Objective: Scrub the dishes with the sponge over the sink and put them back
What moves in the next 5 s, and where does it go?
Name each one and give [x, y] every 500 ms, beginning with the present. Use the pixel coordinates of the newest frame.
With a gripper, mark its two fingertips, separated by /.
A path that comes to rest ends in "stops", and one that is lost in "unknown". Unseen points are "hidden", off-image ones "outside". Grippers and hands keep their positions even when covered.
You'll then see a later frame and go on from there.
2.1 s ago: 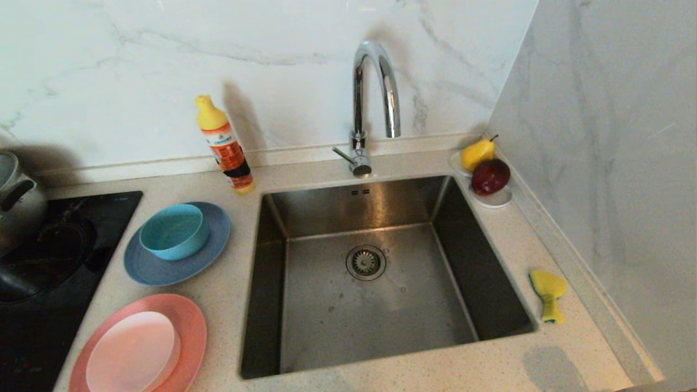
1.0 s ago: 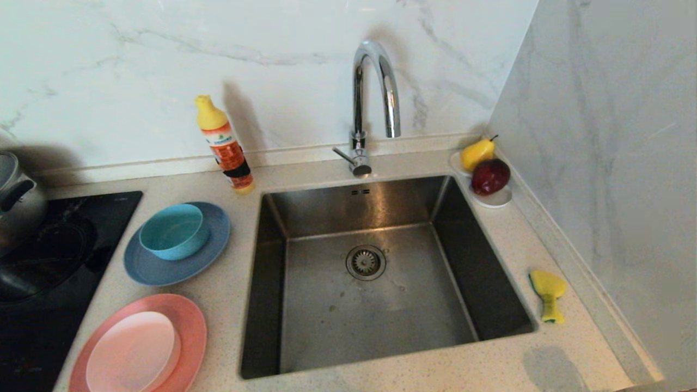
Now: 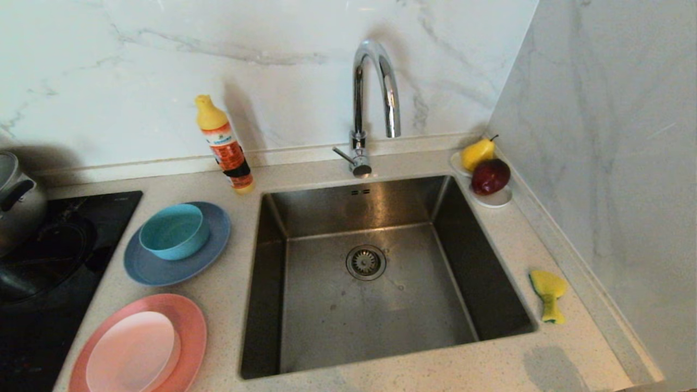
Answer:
orange and yellow dish soap bottle: [224, 146] [224, 146] [224, 146] [224, 146] [224, 146] [224, 146] [224, 146] [223, 144] [225, 142] [228, 141] [199, 119]
robot's left gripper: outside [129, 211]/[130, 211] [160, 206]/[193, 203] [177, 198]/[220, 194] [193, 177]/[237, 172] [204, 166]/[248, 161] [210, 158]/[253, 154] [215, 155]/[257, 151] [219, 156]/[259, 151] [229, 155]/[249, 153] [215, 143]/[236, 140]

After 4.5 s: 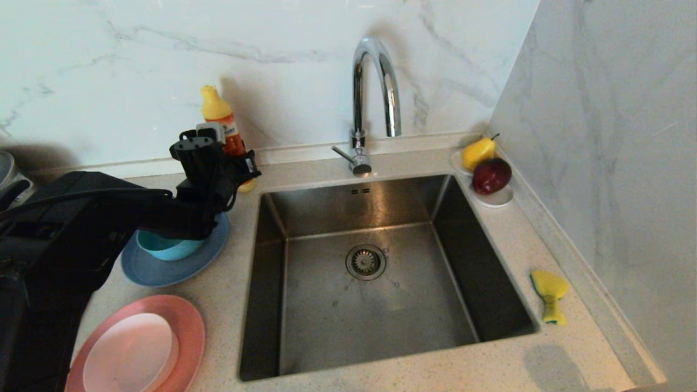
orange and yellow dish soap bottle: [228, 140] [197, 118] [167, 95] [120, 54] [127, 22] [211, 8] [290, 8] [381, 3] [468, 22] [557, 69] [581, 144]
robot's left gripper: [229, 155]/[249, 153] [213, 141]/[234, 137] [175, 123]/[203, 119] [140, 91]/[180, 97] [151, 49]/[196, 69] [215, 12]/[258, 38] outside/[330, 28] outside outside/[484, 27] [508, 69]/[541, 105] [511, 141]/[535, 172]

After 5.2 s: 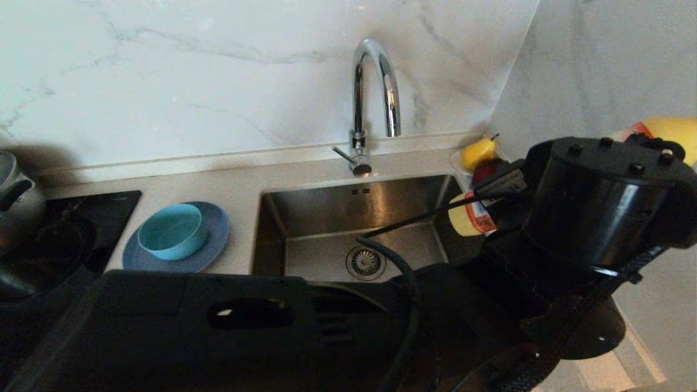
orange and yellow dish soap bottle: [577, 177] [563, 216] [547, 246] [528, 259] [517, 274] [510, 281] [508, 289] [501, 295] [494, 299] [488, 298] [487, 289]
robot's left gripper: [505, 165]/[526, 194] [493, 207]/[507, 234] [484, 221]/[494, 247] [474, 234]/[481, 259] [468, 249]/[471, 272] [469, 254]/[471, 277] [468, 261]/[470, 284] [464, 266]/[463, 288] [459, 270]/[455, 292] [455, 268]/[452, 289] [453, 261]/[452, 282]

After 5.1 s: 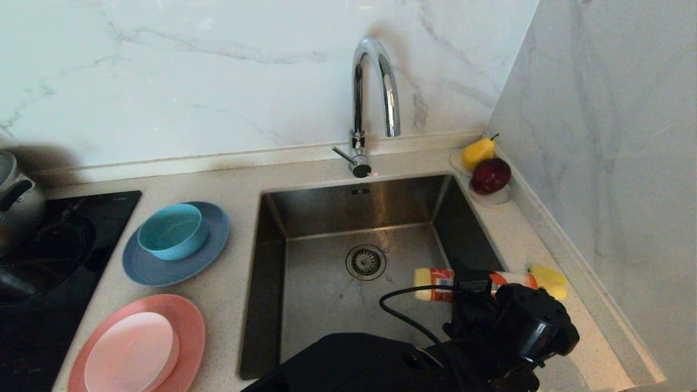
orange and yellow dish soap bottle: [487, 287] [484, 288] [483, 293] [487, 284] [509, 253] [571, 167] [514, 68] [402, 15] [256, 6] [152, 22] [158, 66]
robot's left gripper: [454, 259]/[452, 280] [451, 260]/[449, 281] [451, 265]/[448, 286] [452, 258]/[452, 279] [461, 230]/[469, 251] [495, 164]/[517, 187] [480, 66]/[520, 84] outside outside [142, 33]/[176, 27] [149, 95]/[178, 89]

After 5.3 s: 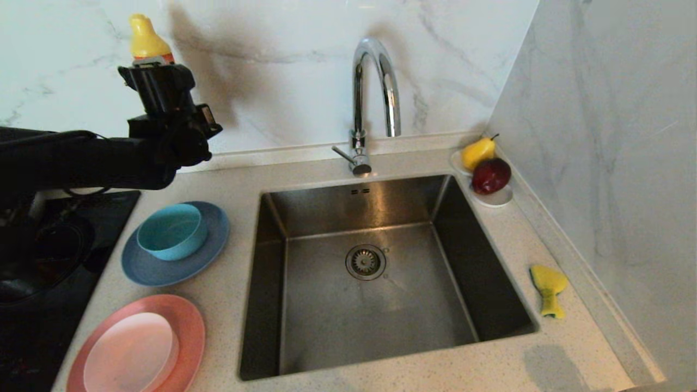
orange and yellow dish soap bottle: [167, 93] [199, 121] [210, 133] [211, 137] [211, 139] [210, 142] [210, 144] stops
robot's left gripper: [166, 120]/[192, 114] [191, 146]/[214, 140] [199, 153]/[221, 146] [205, 157]/[226, 150] [203, 161]/[223, 153] [200, 161]/[220, 154] [190, 158]/[224, 145] [186, 157]/[226, 142] [192, 153]/[234, 138] [187, 143]/[232, 127] [167, 116]/[216, 98]

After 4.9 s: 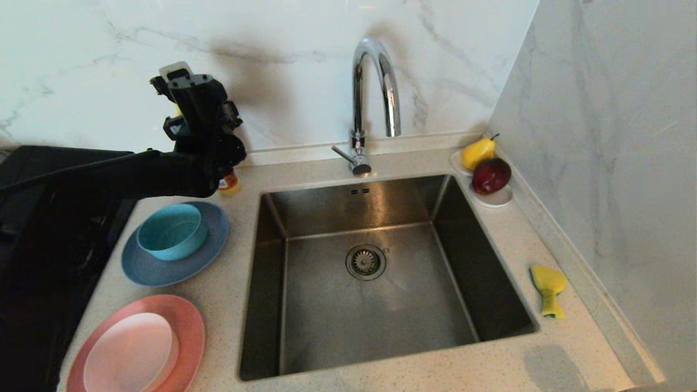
robot's left gripper: [170, 120]/[218, 103] [137, 81]/[193, 61] [84, 4]/outside [131, 26]/[132, 26] [230, 72]/[231, 72] [301, 89]/[301, 88] [327, 114]/[327, 114] [334, 135]/[334, 135] [335, 138]/[336, 138] [335, 143]/[335, 143] [335, 144]/[335, 144]

